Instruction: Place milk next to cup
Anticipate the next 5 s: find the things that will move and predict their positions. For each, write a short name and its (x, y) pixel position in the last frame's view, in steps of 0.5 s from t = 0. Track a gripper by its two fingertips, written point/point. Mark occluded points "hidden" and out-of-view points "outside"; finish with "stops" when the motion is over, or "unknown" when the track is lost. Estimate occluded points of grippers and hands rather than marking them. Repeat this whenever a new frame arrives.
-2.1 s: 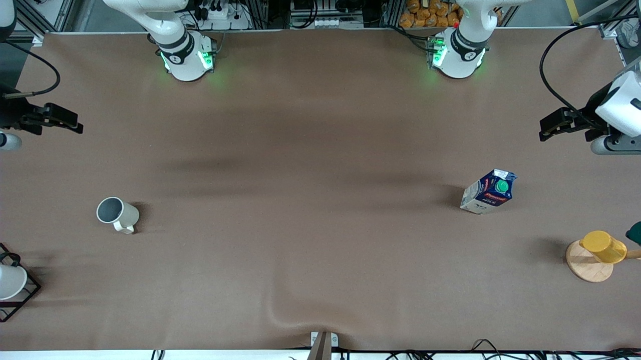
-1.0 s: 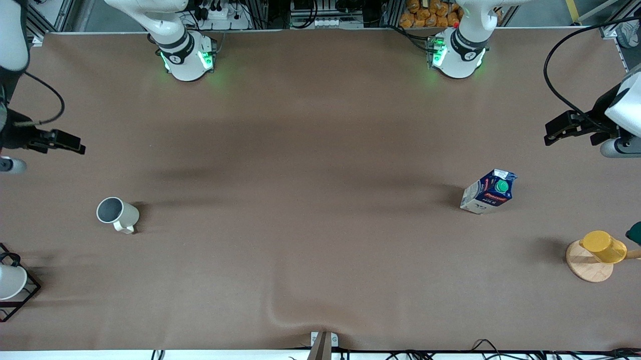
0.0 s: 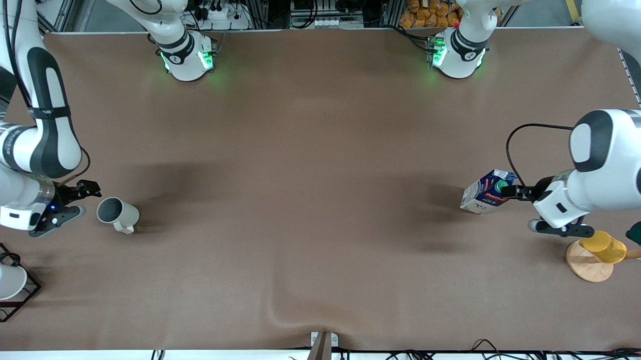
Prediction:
grey mug: (117, 214) (117, 214) (128, 216) (141, 218) (154, 221) (205, 216) (262, 205) (289, 208) (316, 204) (333, 204) (334, 206)
blue and white milk carton: (489, 192) (489, 192) (488, 193) (488, 193) (488, 194) (495, 198) (492, 189) (475, 180) (447, 165) (425, 159) (412, 156)
robot's left gripper: (503, 196)/(535, 199) (485, 185)/(517, 191) (485, 180)/(516, 185) (484, 180)/(514, 185) (491, 181)/(508, 185) (502, 187)/(517, 187) (501, 175)/(516, 175) (479, 166)/(494, 165) (451, 148)/(466, 147) (426, 138)/(441, 137) (421, 135)/(436, 134)
robot's right gripper: (69, 210)/(97, 194) (84, 221)/(106, 201) (87, 223)/(109, 203) (99, 219)/(104, 214) (131, 233)/(132, 232) (196, 227)/(196, 226) (248, 211)/(248, 210) (272, 215)/(273, 214) (301, 203)/(303, 202) (320, 199)/(321, 199) (315, 200)/(329, 201)

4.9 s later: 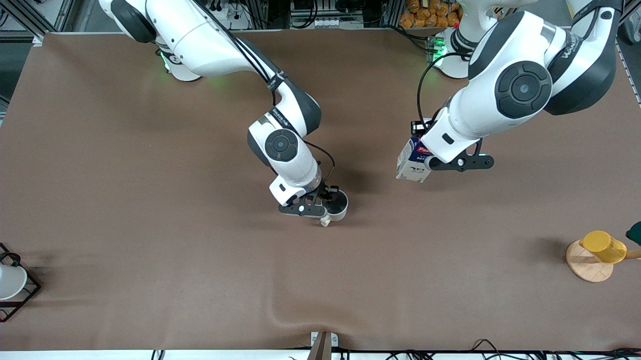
blue and white milk carton: (417, 156) (390, 156) (345, 162) (338, 170) hidden hidden hidden (338, 179) stops
robot's left gripper: (421, 135)/(436, 135) (392, 134)/(407, 134) (340, 140)/(353, 140) (333, 155)/(345, 154) (333, 164)/(345, 162) (331, 168)/(347, 166) (326, 170)/(350, 166) (338, 178)/(369, 171) (419, 186)/(455, 178) (481, 169)/(521, 166) (520, 148)/(563, 148)
robot's right gripper: (316, 200)/(327, 201) (295, 196)/(324, 200) (205, 202)/(237, 206) (113, 188)/(146, 187) (46, 151)/(88, 147) (20, 136)/(63, 135) (26, 133)/(67, 132) (22, 131)/(64, 130) (19, 126)/(62, 125) stops

